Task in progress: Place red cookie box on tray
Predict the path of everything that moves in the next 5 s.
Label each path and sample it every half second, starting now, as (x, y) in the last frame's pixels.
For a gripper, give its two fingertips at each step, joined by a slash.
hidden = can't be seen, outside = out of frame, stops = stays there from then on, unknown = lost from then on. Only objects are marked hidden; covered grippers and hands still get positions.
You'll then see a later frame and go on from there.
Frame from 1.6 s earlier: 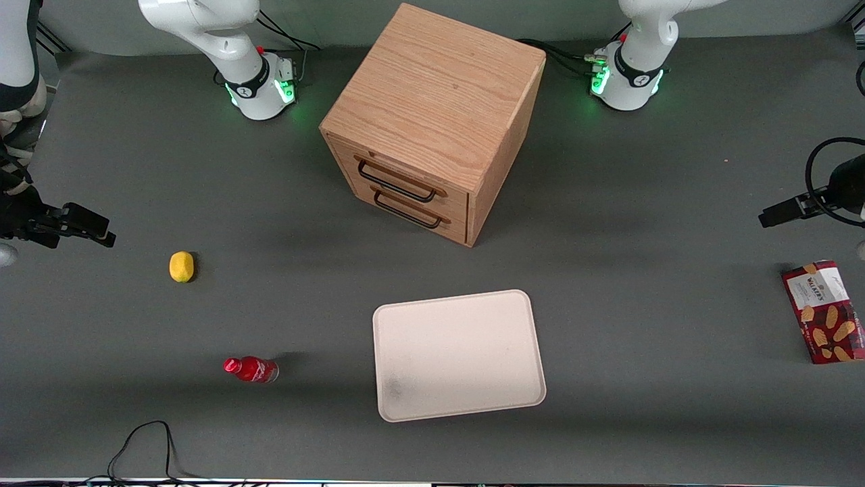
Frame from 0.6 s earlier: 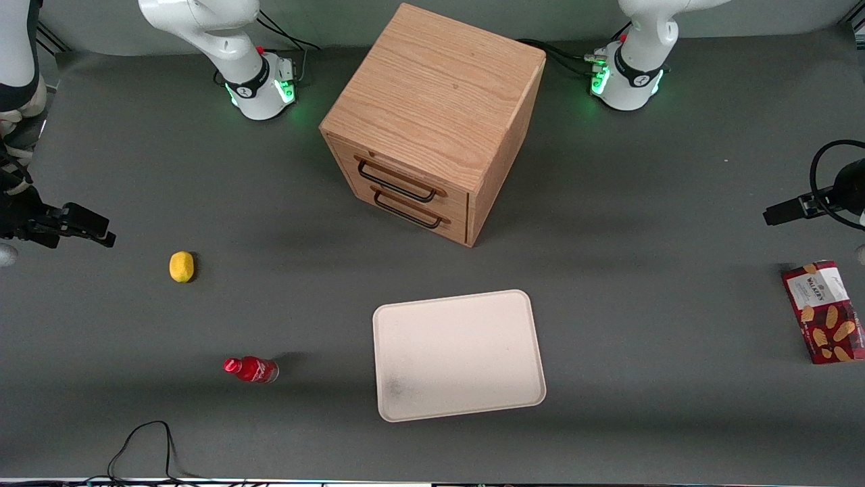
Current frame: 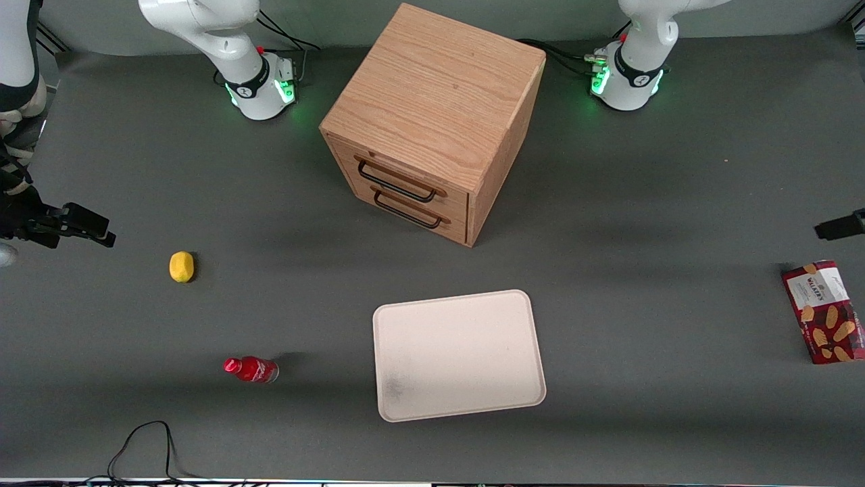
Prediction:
red cookie box: (824, 313) (824, 313) (824, 313) (824, 313) (824, 313) (824, 313) (824, 313) (824, 313) (828, 313) (829, 305) (847, 277)
gripper: (815, 232)/outside outside outside outside (852, 314)/outside (823, 312)/(863, 306) (814, 311)/(853, 305) (823, 313)/(843, 313) (831, 313)/(833, 313) (830, 306)/(832, 306) (849, 281)/(851, 281)

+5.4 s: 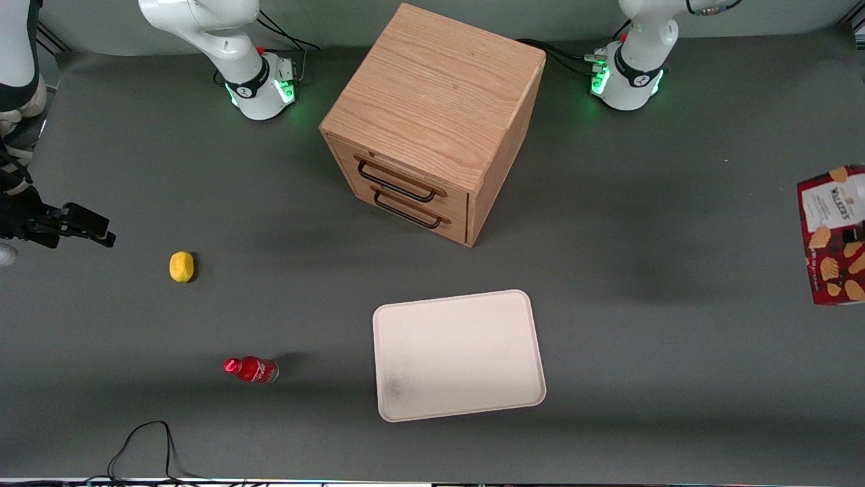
red cookie box: (843, 234) (758, 244) (603, 321) (561, 332) (522, 343) stops
gripper: (844, 237)/(847, 237) (755, 244)/(758, 244) (593, 324)/(595, 323) (524, 333)/(526, 333) (522, 342)/(524, 342) (524, 346)/(527, 346) (511, 354)/(539, 348) (512, 354)/(549, 346) (556, 330)/(598, 320) (654, 288)/(702, 280) (732, 229)/(782, 215)

